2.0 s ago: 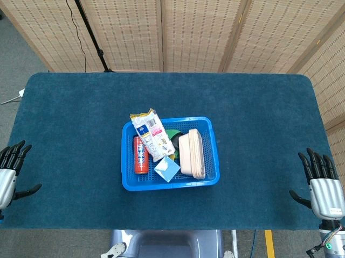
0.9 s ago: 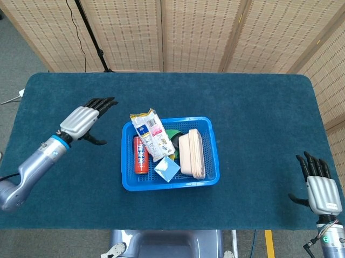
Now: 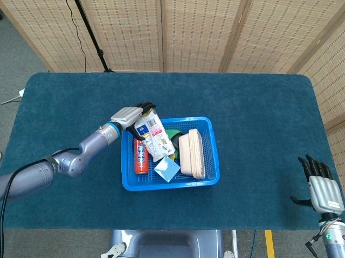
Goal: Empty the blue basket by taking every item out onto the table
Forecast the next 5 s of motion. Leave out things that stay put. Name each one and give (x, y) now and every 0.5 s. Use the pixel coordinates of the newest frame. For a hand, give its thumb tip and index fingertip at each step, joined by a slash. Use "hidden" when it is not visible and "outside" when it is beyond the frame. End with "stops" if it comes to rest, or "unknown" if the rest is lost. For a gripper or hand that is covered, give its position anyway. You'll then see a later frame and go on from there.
white and yellow packet: (153, 135) (154, 135) (123, 107) (98, 100) stops
small light blue box: (167, 169) (167, 167) (165, 164) (165, 164) (165, 164) (165, 164) (165, 164) (165, 164) (167, 164) (158, 149) (116, 126)
left robot hand: (145, 139)/(156, 106) (149, 119)/(156, 113) (112, 90)/(118, 83) (85, 86)/(87, 70) (87, 97)/(81, 61) (122, 143)/(137, 112) (136, 164)/(157, 139) (147, 173)/(170, 149) (155, 169)/(176, 151) (147, 152)/(165, 135) (107, 131)/(118, 112)
right robot hand: (291, 197)/(299, 157) (293, 191)/(302, 153) (291, 189)/(300, 150) (286, 186)/(294, 149) (283, 187)/(289, 149) (287, 186)/(295, 148) (289, 185)/(299, 147) (291, 184)/(300, 146) (292, 183)/(302, 146) (291, 184)/(301, 146) (288, 186)/(297, 148)

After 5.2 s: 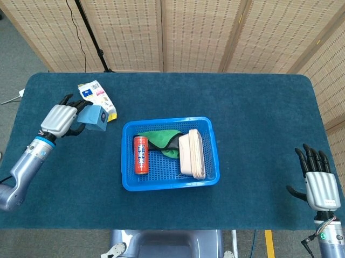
small light blue box: (93, 118) (78, 130) (65, 128) stops
red drink can: (141, 155) (141, 155) (141, 155) (141, 155) (141, 155) (141, 155) (141, 155) (141, 155) (141, 155) (143, 153) (143, 143)
left robot hand: (85, 124)/(93, 104) (88, 138)/(95, 109) (122, 152)/(137, 125) (139, 159)/(160, 135) (145, 155)/(168, 137) (148, 156)/(170, 143) (148, 158)/(170, 149) (148, 159)/(169, 151) (144, 161)/(166, 154) (140, 162)/(162, 157) (139, 153)/(154, 150)
right robot hand: (287, 187)/(295, 148) (286, 187)/(295, 149) (288, 186)/(298, 147) (291, 185)/(303, 146) (292, 184)/(303, 146) (293, 184)/(306, 146) (295, 183)/(308, 145) (297, 182)/(310, 144) stops

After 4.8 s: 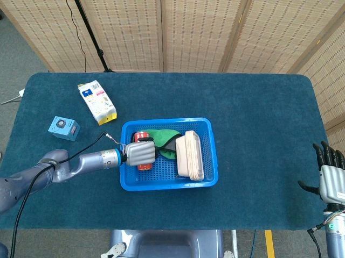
red drink can: (143, 151) (141, 131) (102, 124) (99, 135) (111, 138) (112, 138) (112, 138) (112, 138) (112, 138) (112, 138) hidden
green and grey cloth: (157, 142) (157, 142) (157, 142) (157, 142) (157, 142) (157, 142) (157, 142) (155, 143) (146, 138) (95, 116) (92, 131)
left robot hand: (140, 161)/(155, 159) (139, 141)/(153, 137) (101, 133)/(114, 120) (93, 139)/(107, 127) (109, 146)/(132, 119) (143, 155)/(170, 133) (155, 153)/(180, 135) (160, 148)/(172, 138) (149, 133)/(160, 125) (95, 108)/(103, 98) (89, 126)/(85, 87)
right robot hand: (298, 181)/(313, 144) (297, 182)/(312, 145) (291, 184)/(302, 147) (287, 186)/(298, 148) (289, 185)/(301, 147) (293, 184)/(306, 146) (296, 183)/(310, 146) (296, 183)/(311, 146) (295, 184)/(309, 146) (290, 186)/(303, 148) (287, 187)/(296, 147)

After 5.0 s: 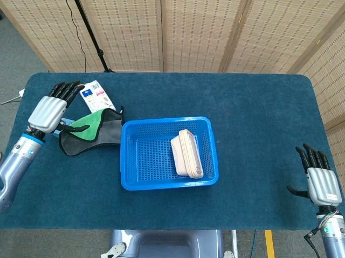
beige lidded food container: (187, 154) (187, 154) (187, 154) (187, 154) (187, 154) (185, 154) (182, 152) (178, 147) (195, 127) (231, 118) (228, 128)
left robot hand: (89, 126)/(85, 87) (51, 153)/(45, 111) (39, 167)/(28, 124) (40, 167)/(30, 125) (41, 167)/(30, 124) (42, 166)/(32, 124) (43, 166)/(33, 124) (45, 167)/(36, 125) (46, 169)/(39, 126) (48, 171)/(42, 128) (43, 175)/(36, 133)
right robot hand: (287, 187)/(296, 147) (257, 171)/(247, 132) (225, 159)/(200, 130) (193, 157)/(173, 139) (184, 160)/(163, 144) (182, 166)/(158, 151) (181, 167)/(159, 157) (178, 162)/(161, 154) (193, 142)/(179, 131) (229, 128)/(217, 108) (247, 138)/(234, 107)

